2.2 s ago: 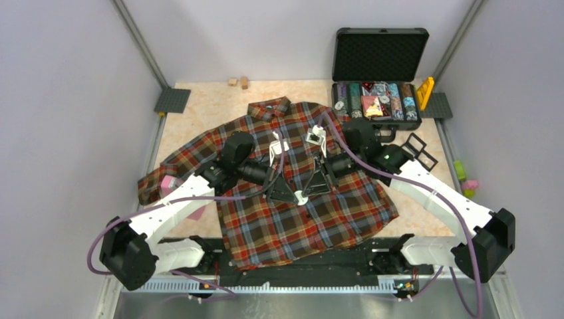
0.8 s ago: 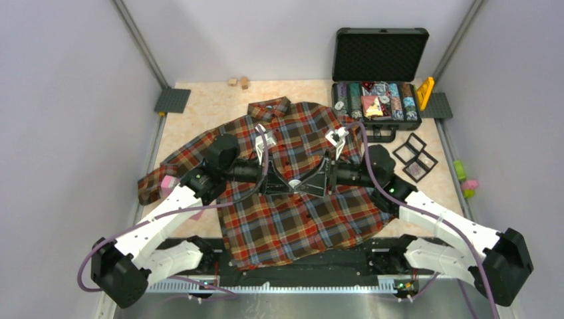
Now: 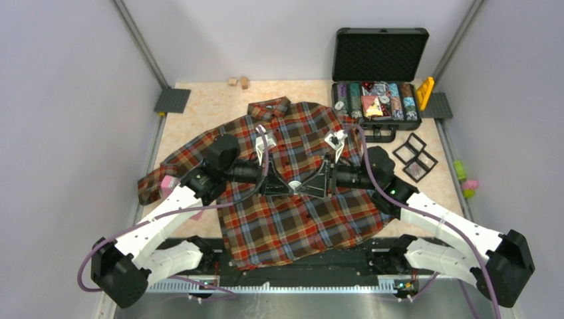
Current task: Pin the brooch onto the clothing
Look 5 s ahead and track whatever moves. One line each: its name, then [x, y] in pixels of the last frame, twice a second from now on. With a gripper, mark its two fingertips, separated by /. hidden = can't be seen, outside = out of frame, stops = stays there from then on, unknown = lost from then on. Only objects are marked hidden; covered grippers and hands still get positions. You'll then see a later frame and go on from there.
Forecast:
round white brooch: [294, 186] [293, 187] [291, 187] [289, 187] [291, 186] [291, 183] [269, 150] [231, 131] [217, 130] [216, 131] [217, 137]
robot's left gripper: [294, 191]/[294, 191] [293, 192]/[293, 192] [290, 192]/[290, 192] [290, 192]/[290, 192] [292, 192]/[292, 192] [293, 191]/[293, 191] [269, 152]/[269, 152] [228, 134]/[228, 134] [218, 133]/[218, 133] [217, 134]/[217, 134] [220, 149]/[220, 149]
robot's right gripper: [296, 190]/[297, 187] [296, 188]/[296, 188] [291, 188]/[291, 188] [291, 189]/[292, 189] [292, 189]/[293, 188] [294, 184]/[301, 176] [295, 158]/[309, 153] [270, 158]/[283, 154] [245, 158]/[257, 154] [251, 155]/[253, 155] [251, 157]/[254, 156]

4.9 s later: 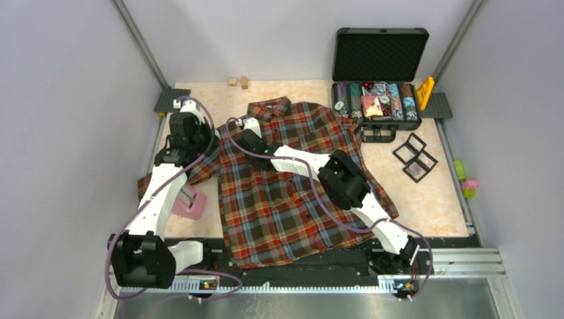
round white brooch: [216, 134] [221, 149] [226, 152] [229, 152] [233, 156] [241, 159] [244, 159] stops
robot's left gripper: [218, 140]/[218, 140] [223, 153]/[223, 153] [230, 157]/[230, 157] [231, 156]/[231, 156] [236, 161]/[236, 161] [245, 166]/[245, 166] [247, 164]/[247, 164] [248, 164]/[248, 164] stops
robot's right gripper: [252, 156]/[252, 156] [250, 159]/[260, 156] [249, 155]/[256, 152] [252, 159]/[255, 158] [258, 160]/[258, 160] [257, 159]/[257, 159] [253, 159]/[253, 159] [252, 161]/[252, 161] [251, 164]/[251, 164] [253, 165]/[253, 165] [253, 168]/[261, 165]

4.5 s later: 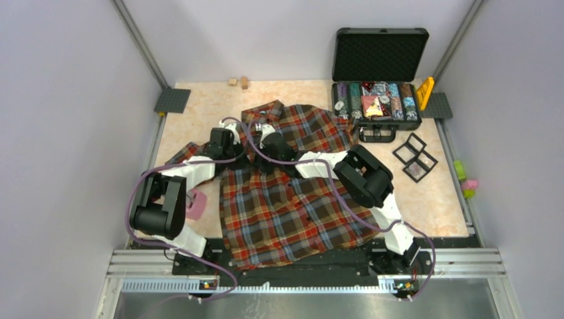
round white brooch: [246, 159] [247, 159] [249, 157] [256, 158] stops
robot's right gripper: [253, 165]/[253, 165] [254, 168]/[263, 164] [272, 161]/[281, 156] [269, 170]/[276, 164] [265, 163]/[270, 158] [263, 162]/[266, 158] [261, 163]/[264, 160] stops

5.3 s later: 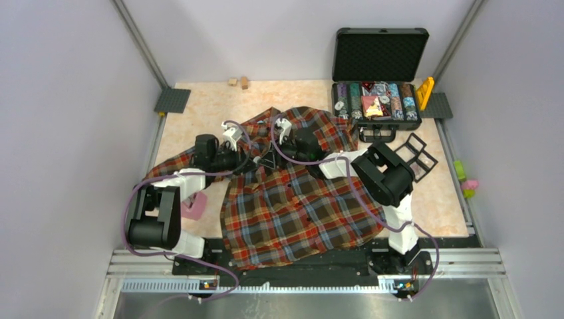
robot's left gripper: [260, 166]/[260, 166] [260, 163]/[260, 163] [257, 167]/[260, 168] [237, 152]/[256, 154] [232, 128]/[252, 130] [208, 140]/[233, 141] stops
robot's right gripper: [260, 160]/[262, 158] [261, 158]/[264, 155] [266, 150]/[270, 147] [289, 143]/[296, 140] [346, 160]/[356, 160] [389, 165]/[400, 169] [403, 160]/[411, 162] [408, 165]/[415, 166] stops

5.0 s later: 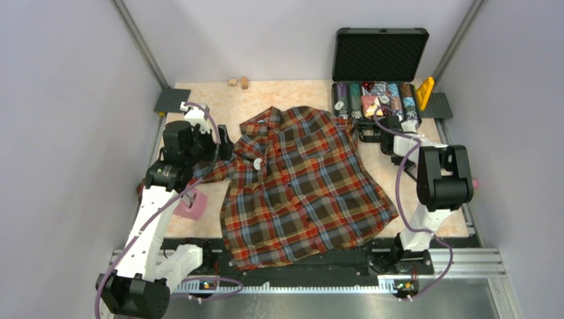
robot's right gripper: [411, 166]/[415, 166] [412, 166]/[414, 167] [415, 167]/[416, 168] [415, 168]/[417, 168] [415, 168]/[417, 168] [416, 168]/[417, 168] [416, 166]/[416, 166] [417, 162]/[417, 162] [409, 162]/[415, 164] [409, 161]/[417, 163] [420, 159]/[427, 161]

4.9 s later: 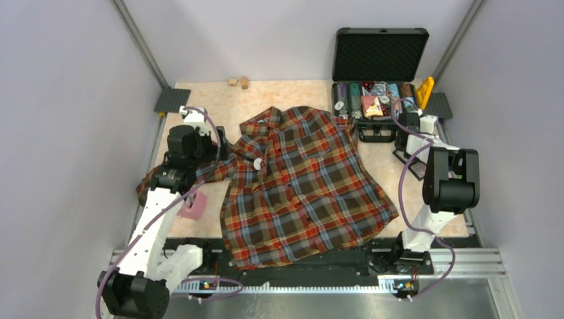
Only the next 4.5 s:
robot's right gripper: [420, 159]/[427, 161] [417, 161]/[424, 163] [415, 163]/[422, 165] [416, 167]/[422, 168] [417, 164]/[422, 166] [416, 169]/[421, 170] [418, 171]/[423, 171] [422, 172]/[426, 173] [425, 172]/[426, 172] [424, 168]/[424, 168]

